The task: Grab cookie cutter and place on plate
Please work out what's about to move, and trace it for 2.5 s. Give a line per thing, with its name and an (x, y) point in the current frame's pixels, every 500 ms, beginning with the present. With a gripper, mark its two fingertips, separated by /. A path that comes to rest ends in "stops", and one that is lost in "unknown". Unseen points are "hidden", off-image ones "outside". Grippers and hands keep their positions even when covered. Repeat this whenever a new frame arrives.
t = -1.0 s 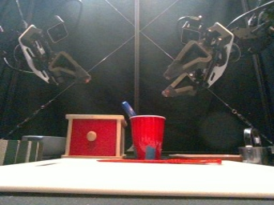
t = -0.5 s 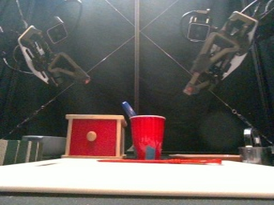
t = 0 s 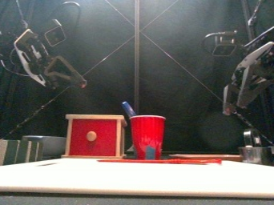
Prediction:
metal cookie cutter with handle: (254, 149) (254, 149) (254, 149) (247, 147) (230, 142) (213, 137)
right gripper: (240, 107)/(226, 113) (247, 121)/(233, 124) (254, 136)/(240, 135) (251, 142)/(238, 140) (234, 137)/(226, 136) (217, 133)/(213, 131)

